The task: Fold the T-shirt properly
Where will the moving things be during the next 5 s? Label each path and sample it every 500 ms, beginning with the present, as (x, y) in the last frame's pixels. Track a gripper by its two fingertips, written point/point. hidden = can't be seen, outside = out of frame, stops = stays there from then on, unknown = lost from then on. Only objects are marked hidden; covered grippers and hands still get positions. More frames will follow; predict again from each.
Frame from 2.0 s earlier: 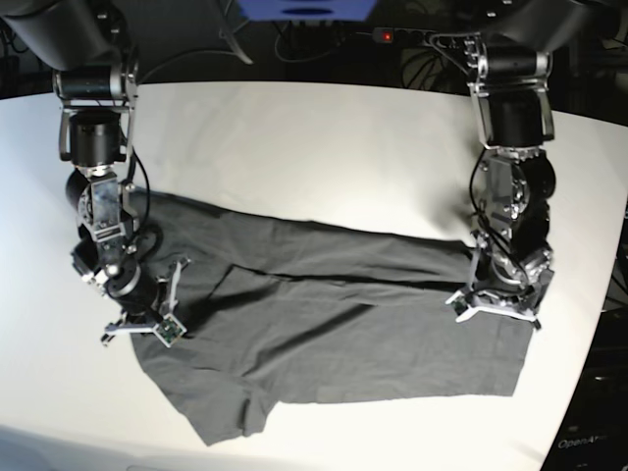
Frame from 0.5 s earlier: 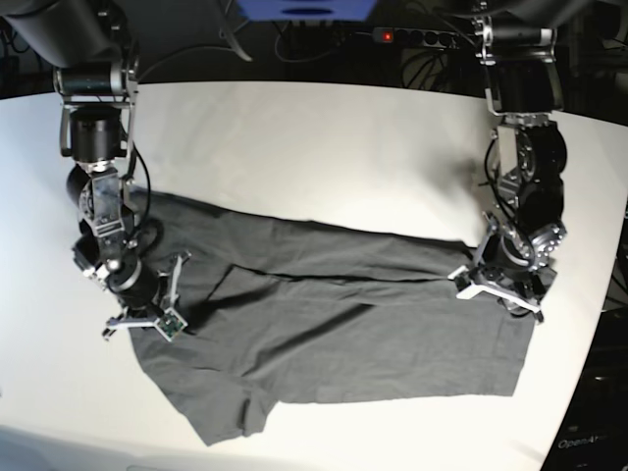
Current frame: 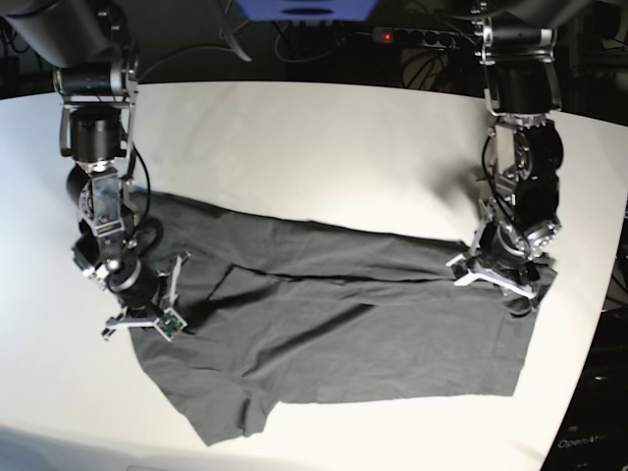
robot's left gripper: (500, 284)/(493, 266) (500, 287)/(492, 269) (508, 295)/(498, 277) (507, 286)/(498, 268) (502, 279)/(500, 274) (504, 290)/(503, 288) (500, 337)/(499, 335) (513, 346)/(512, 343) (517, 334)/(516, 332) (516, 339)/(513, 334) (521, 362)/(511, 345)
robot's right gripper: (175, 329)/(174, 330) (175, 329)/(174, 330) (175, 329)/(174, 330) (175, 329)/(174, 330) (176, 322)/(175, 323) (176, 321)/(175, 323) (177, 321)/(175, 323) (176, 336)/(175, 337) (163, 359)/(162, 360) (162, 345)/(160, 346) (163, 331)/(162, 333)

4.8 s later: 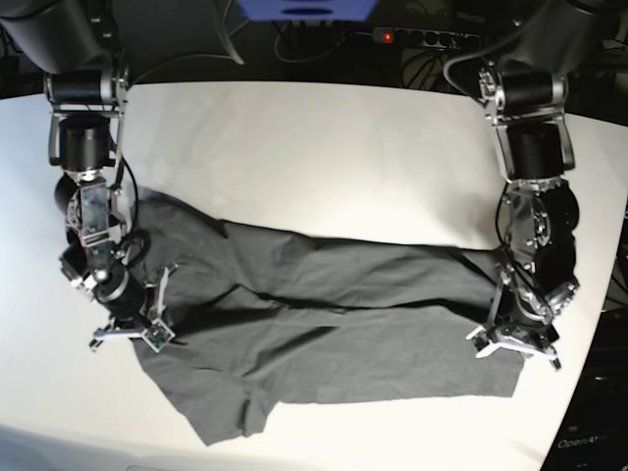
robot's left gripper: (519, 350)/(510, 333) (518, 330)/(511, 315) (516, 297)/(515, 295) (514, 284)/(513, 282) (526, 351)/(525, 349) (524, 351)/(523, 349) (520, 316)/(519, 314) (517, 309)/(516, 307) (536, 391)/(534, 390) (526, 334)/(525, 333) (516, 301)/(515, 299)
robot's right gripper: (162, 339)/(161, 340) (163, 327)/(162, 328) (169, 328)/(168, 330) (168, 329)/(167, 330) (168, 329)/(167, 330) (169, 322)/(167, 323) (171, 322)/(169, 323) (170, 322)/(169, 323) (170, 321)/(169, 322) (169, 324)/(167, 325) (150, 349)/(149, 350)

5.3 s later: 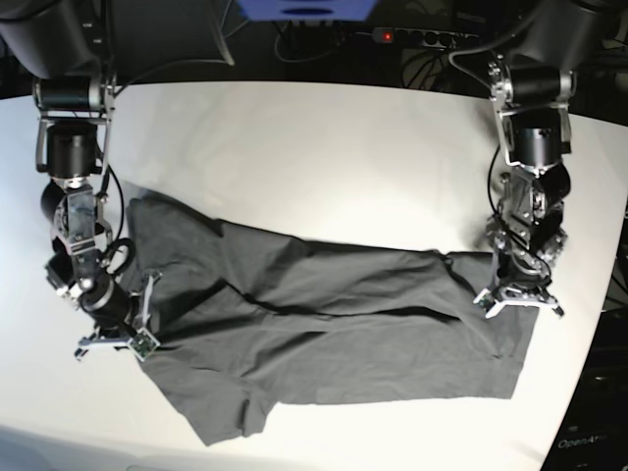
dark grey T-shirt: (306, 319) (306, 319) (306, 319) (306, 319) (306, 319) (307, 318) (308, 318) (308, 318) (307, 316) (304, 303) (297, 292)
robot's left gripper: (517, 300)/(515, 299) (522, 297)/(521, 296) (528, 296)/(527, 294) (528, 300)/(527, 298) (523, 297)/(522, 295) (526, 268)/(525, 267) (525, 269)/(524, 267) (523, 267)/(522, 266) (518, 264)/(517, 263) (521, 247)/(519, 246) (548, 224)/(546, 223)
robot's right gripper: (146, 350)/(145, 351) (148, 342)/(147, 343) (166, 334)/(129, 365) (77, 330)/(66, 334) (75, 261)/(64, 261) (50, 244)/(40, 243) (97, 255)/(96, 255) (173, 247)/(171, 247) (154, 236)/(153, 236) (145, 216)/(143, 216) (131, 198)/(130, 198)

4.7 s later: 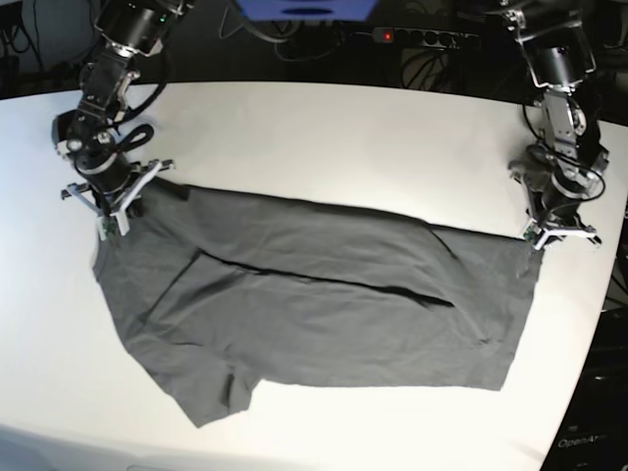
dark grey T-shirt: (298, 293) (296, 292) (294, 290) (294, 285) (299, 275) (304, 264) (299, 237) (292, 217) (285, 212) (274, 212) (253, 205)
robot's left gripper: (533, 234)/(532, 232) (537, 231)/(536, 230) (497, 291)/(495, 290) (495, 275)/(493, 274) (510, 235)/(508, 234) (509, 210)/(508, 210) (503, 183)/(502, 182) (494, 162)/(493, 162) (476, 153)/(475, 152) (459, 153)/(458, 152) (450, 124)/(449, 123)
robot's right gripper: (134, 203)/(133, 203) (131, 198)/(130, 198) (132, 197)/(130, 198) (132, 197)/(130, 198) (130, 193)/(129, 194) (126, 169)/(124, 170) (117, 136)/(116, 136) (101, 119)/(100, 120) (91, 123)/(89, 124) (78, 132)/(76, 132) (57, 122)/(55, 123)

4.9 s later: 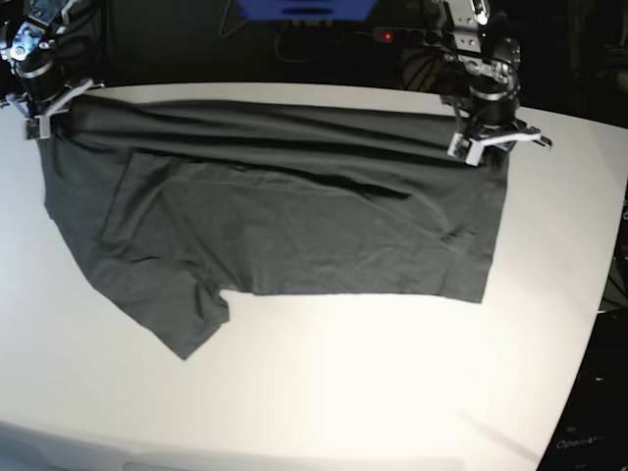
dark grey T-shirt: (255, 206) (244, 202) (242, 200) (243, 201) (246, 201) (251, 197) stops
robot's left gripper: (458, 136)/(457, 136) (435, 136)/(434, 135) (434, 141)/(434, 140) (455, 151)/(454, 151) (468, 150)/(467, 149) (483, 136)/(482, 136) (490, 144)/(488, 143) (498, 160)/(496, 159) (511, 211)/(509, 210) (540, 274)/(515, 265) (546, 285)/(525, 273)
robot's right gripper: (60, 124)/(59, 124) (63, 125)/(62, 125) (72, 122)/(71, 122) (77, 123)/(76, 123) (45, 142)/(44, 142) (47, 138)/(46, 139) (46, 142)/(45, 142) (42, 160)/(41, 160) (8, 225)/outside (64, 318)/(36, 325) (93, 308)/(70, 316)

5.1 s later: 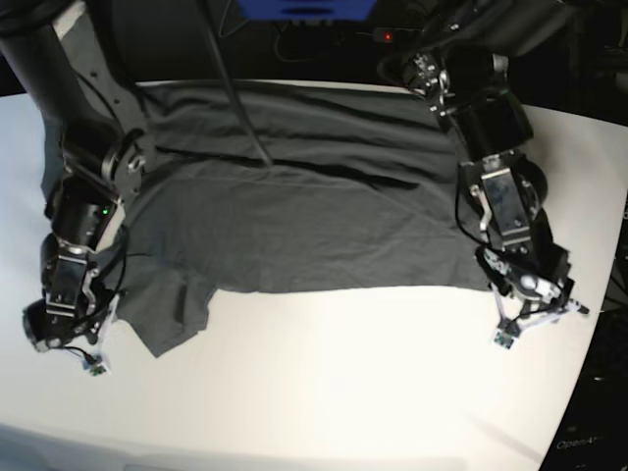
robot's left gripper: (538, 298)/(516, 285) (503, 288)/(482, 277) (510, 285)/(489, 278) (503, 297)/(482, 291) (490, 284)/(469, 279) (487, 284)/(466, 280) (476, 283)/(474, 283) (477, 280)/(474, 280) (477, 277)/(475, 277) stops
robot's right gripper: (102, 310)/(80, 318) (101, 314)/(78, 327) (116, 302)/(91, 320) (119, 292)/(94, 310) (120, 289)/(95, 306) (123, 286)/(98, 304) (125, 287)/(99, 305) (112, 314)/(86, 332) (121, 334)/(93, 349) (119, 331)/(91, 336) (139, 317)/(111, 321)

